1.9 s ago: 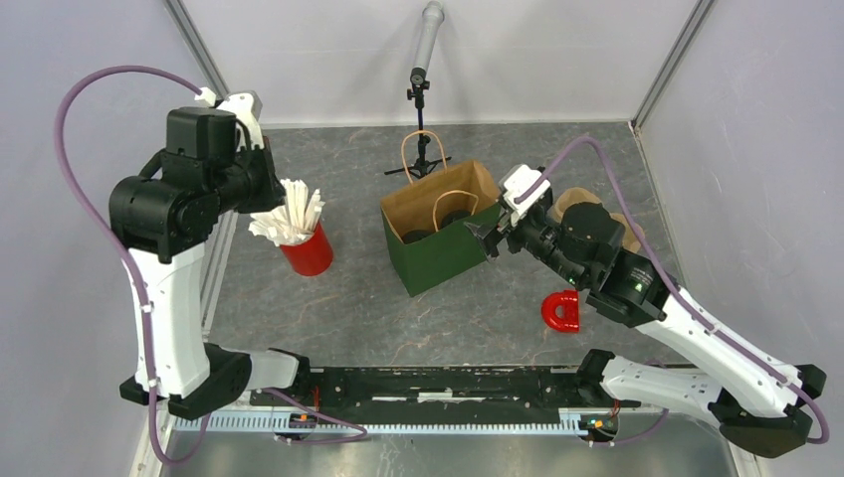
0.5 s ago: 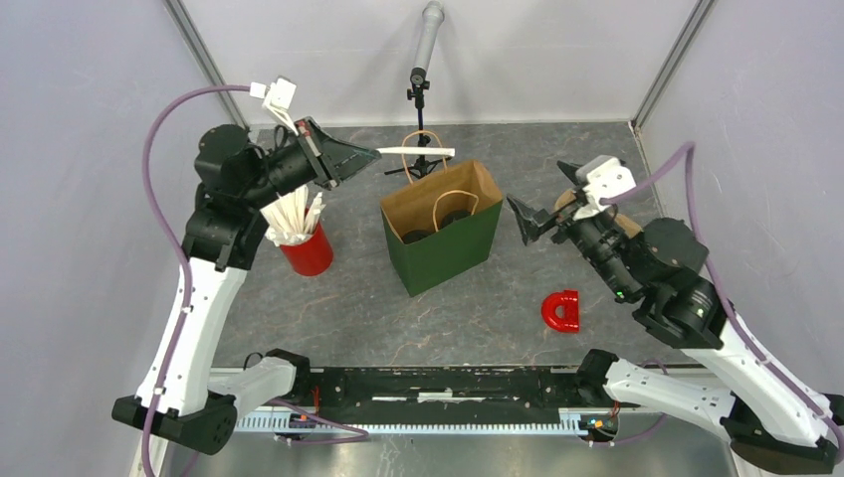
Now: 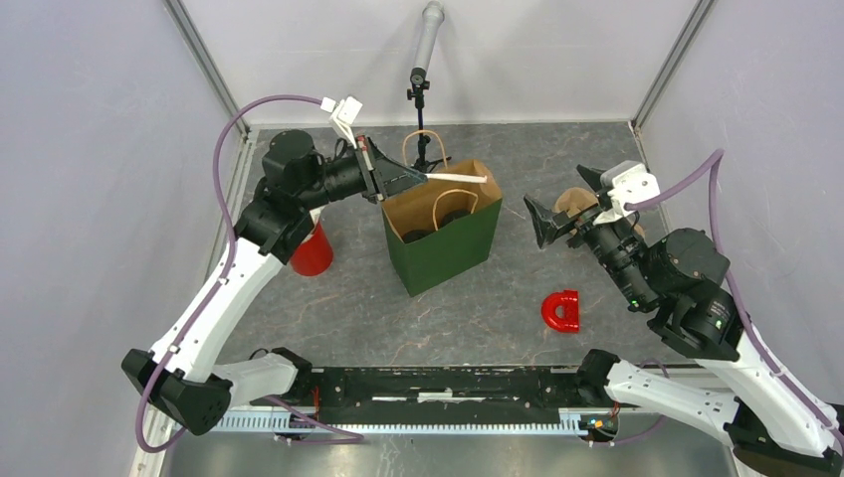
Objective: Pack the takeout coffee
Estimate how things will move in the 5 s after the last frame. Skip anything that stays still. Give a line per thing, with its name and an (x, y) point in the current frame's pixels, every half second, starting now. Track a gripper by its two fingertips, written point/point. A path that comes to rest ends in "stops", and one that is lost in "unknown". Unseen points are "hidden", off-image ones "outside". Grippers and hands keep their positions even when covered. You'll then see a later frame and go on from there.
green paper bag: (442, 227) (460, 219) stops
white wrapped straw: (454, 177) (446, 195) (449, 191) (451, 189) (451, 198) (451, 207) stops
robot's left gripper: (426, 176)/(426, 176) (423, 195)/(423, 195) (421, 189)/(421, 189) (435, 187)/(435, 187) (414, 181)/(432, 183) (318, 190)/(356, 189) (305, 223)/(326, 222) (312, 214)/(323, 213) (316, 213)/(316, 213) (309, 206)/(309, 206) (293, 193)/(293, 193)
robot's right gripper: (524, 193)/(573, 165) (514, 195)/(561, 166) (514, 195)/(561, 166) (519, 195)/(567, 166) (518, 195)/(566, 167) (510, 199)/(556, 171) (515, 201)/(562, 173) (514, 202)/(560, 173) (514, 203)/(560, 174) (514, 203)/(560, 174) (485, 204)/(526, 170)

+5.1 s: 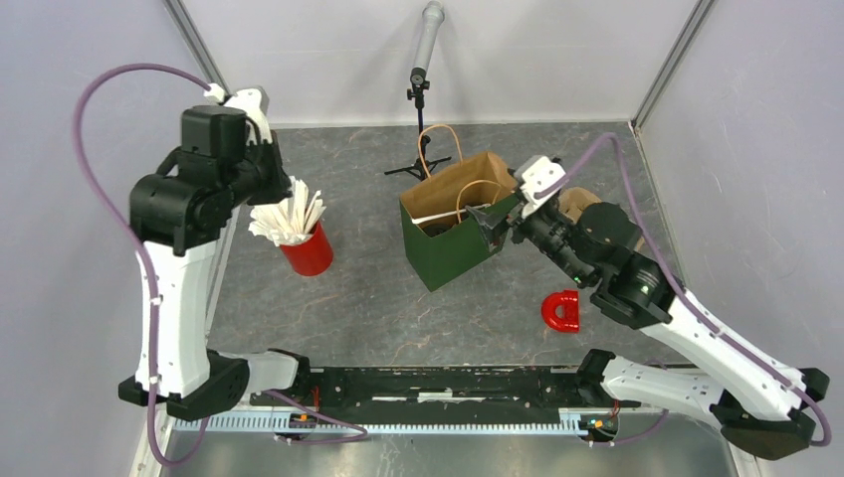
white wrapped straw: (287, 206) (339, 187) (375, 224) (385, 333) (385, 336) (385, 336) (385, 336) (385, 336) (377, 306) (377, 224) (424, 164)
robot's left gripper: (288, 181)/(288, 181) (328, 159)/(328, 159) (347, 107)/(347, 107) (351, 146)/(362, 141) (374, 269)/(389, 266) (375, 306)/(385, 304) (375, 313)/(384, 312) (381, 310)/(384, 309) (377, 293)/(377, 293) (363, 181)/(363, 181) (440, 137)/(440, 137)
robot's right gripper: (468, 205)/(506, 170) (441, 194)/(477, 155) (471, 183)/(513, 145) (487, 194)/(530, 160) (496, 204)/(539, 173) (497, 214)/(539, 182) (500, 213)/(542, 181) (504, 214)/(546, 182) (510, 213)/(554, 181) (498, 205)/(541, 171) (509, 198)/(554, 165)

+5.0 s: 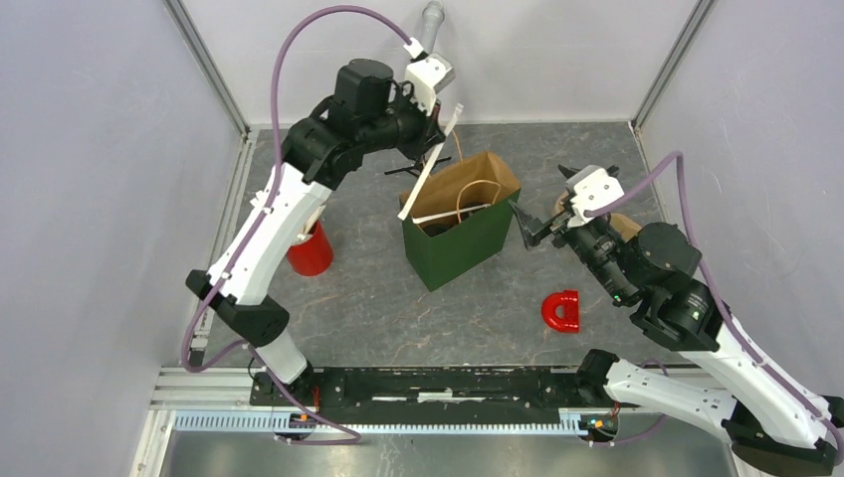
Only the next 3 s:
white wrapped straw: (431, 162) (450, 159) (459, 156) (459, 176) (458, 196) stops
robot's left gripper: (445, 137)/(445, 137) (468, 136)/(468, 136) (477, 125)/(477, 125) (465, 158)/(471, 165) (443, 117)/(475, 142) (335, 160)/(378, 172) (313, 217)/(351, 222)
robot's right gripper: (511, 198)/(557, 165) (521, 195)/(569, 165) (519, 195)/(567, 164) (520, 197)/(567, 166) (511, 198)/(557, 168) (489, 206)/(532, 187) (531, 204)/(575, 198)

